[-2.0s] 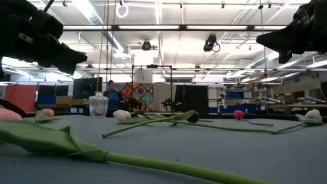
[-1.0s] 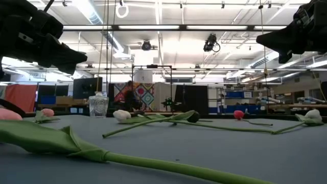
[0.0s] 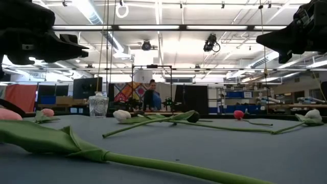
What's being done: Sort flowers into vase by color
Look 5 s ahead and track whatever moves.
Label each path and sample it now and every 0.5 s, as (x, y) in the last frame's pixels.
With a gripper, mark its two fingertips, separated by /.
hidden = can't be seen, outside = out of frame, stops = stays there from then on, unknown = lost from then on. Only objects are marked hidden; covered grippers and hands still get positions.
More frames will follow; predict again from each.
red rose with thin stem: (250, 120) (250, 120) (250, 120) (250, 120) (250, 120) (250, 120) (250, 120) (250, 120) (248, 120) (218, 85) (182, 34)
robot's left gripper: (88, 50)/(87, 50) (94, 36)/(94, 33) (96, 40)/(96, 37) (105, 52)/(107, 46) (111, 49)/(117, 42) (120, 45)/(125, 37) (132, 63)/(139, 55) (132, 62)/(138, 53) (124, 59)/(131, 50) (135, 47)/(140, 37) (162, 31)/(164, 20)
robot's right gripper: (256, 40)/(255, 42) (256, 32)/(255, 34) (259, 38)/(260, 40) (247, 42)/(247, 42) (225, 60)/(226, 61) (217, 69)/(223, 74) (246, 94)/(256, 95) (243, 117)/(253, 117) (245, 124)/(247, 124) (206, 80)/(206, 80) (179, 27)/(179, 27)

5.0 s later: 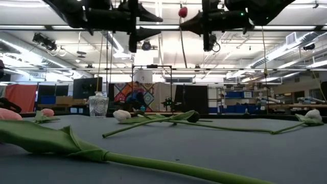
red rose with thin stem: (182, 34) (179, 27) (177, 27) (180, 51) (177, 99) (159, 116) stops
robot's left gripper: (162, 31)/(164, 20) (180, 31)/(182, 20) (179, 39)/(179, 38) (173, 50)/(173, 50) (174, 49)/(174, 49) (157, 81)/(161, 77) (149, 80)/(156, 74) (147, 88)/(154, 84) (155, 115)/(163, 112) (138, 96)/(146, 92) (118, 75)/(125, 70)
robot's right gripper: (179, 27)/(179, 27) (175, 13)/(175, 13) (175, 10)/(175, 11) (176, 8)/(176, 8) (185, 18)/(185, 24) (203, 65)/(208, 69) (190, 83)/(195, 87) (187, 86)/(192, 90) (207, 85)/(212, 88) (181, 91)/(186, 96) (153, 102)/(157, 106)

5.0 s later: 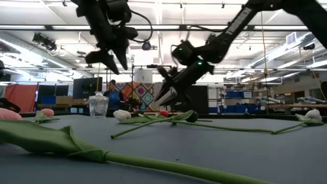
red rose with thin stem: (159, 116) (159, 116) (159, 116) (159, 116) (155, 104) (149, 53) (146, 35) (147, 23) (145, 22) (141, 27) (135, 33)
robot's left gripper: (118, 75)/(125, 70) (108, 75)/(116, 71) (107, 73)/(114, 69) (108, 72)/(112, 69) (108, 71)/(112, 67) (134, 54)/(138, 47) (143, 41)/(148, 34) (146, 33)/(147, 32) (147, 33)/(147, 32) (147, 34)/(147, 34) (130, 46)/(133, 42)
robot's right gripper: (153, 102)/(157, 106) (154, 109)/(159, 111) (146, 112)/(153, 115) (148, 123)/(153, 124) (148, 106)/(149, 106) (147, 54)/(147, 54) (141, 31)/(141, 31) (144, 19)/(144, 19) (149, 14)/(150, 22) (150, 11)/(151, 16) (144, 18)/(144, 18)

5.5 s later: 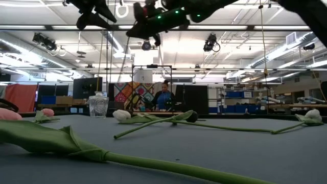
red rose with thin stem: (130, 39) (115, 44) (113, 48) (115, 52) (115, 56) (114, 60) (117, 60) (118, 68) (114, 63) stops
robot's left gripper: (112, 29)/(116, 23) (104, 30)/(109, 23) (102, 31)/(106, 25) (101, 31)/(106, 25) (101, 32)/(106, 25) (100, 32)/(105, 26) (99, 34)/(104, 28) (99, 33)/(105, 27) (99, 33)/(104, 28) (102, 36)/(108, 30) (89, 40)/(95, 33)
robot's right gripper: (126, 34)/(126, 34) (109, 37)/(109, 37) (111, 37)/(111, 37) (110, 42)/(110, 42) (109, 45)/(110, 45) (106, 47)/(112, 53) (121, 24)/(128, 32) (112, 39)/(118, 49) (134, 12)/(141, 21) (176, 36)/(184, 41) (184, 59)/(193, 62)

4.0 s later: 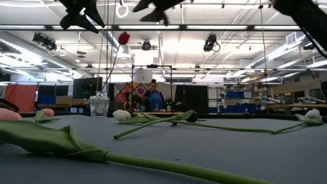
red rose with thin stem: hidden hidden hidden hidden hidden hidden hidden (309, 104) (201, 23) (174, 6) (158, 15)
robot's left gripper: (99, 33)/(104, 28) (102, 36)/(108, 30) (89, 40)/(95, 33) (89, 37)/(94, 30) (91, 34)/(96, 27) (123, 26)/(128, 14) (127, 34)/(132, 20) (135, 23)/(139, 8) outside outside (180, 7)/(180, 6)
robot's right gripper: (134, 12)/(141, 21) (176, 36)/(184, 41) (184, 59)/(193, 62) (231, 72)/(239, 74) outside/(318, 63) outside outside outside outside outside outside

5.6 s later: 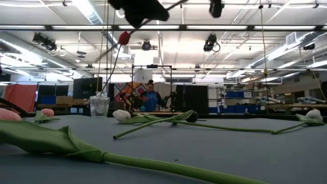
red rose with thin stem: (149, 21) (143, 9) (143, 4) (146, 7) (155, 20) (126, 35) (110, 41) (109, 39) (113, 44) stops
robot's left gripper: (169, 15)/(169, 15) outside outside outside (153, 6)/outside (107, 21)/(113, 12) (89, 33)/(96, 27) stops
robot's right gripper: outside outside outside outside outside (124, 17)/(125, 17) (106, 36)/(107, 36) (106, 34)/(107, 34) (110, 39)/(111, 40) (111, 35)/(111, 35) (112, 38)/(113, 39)

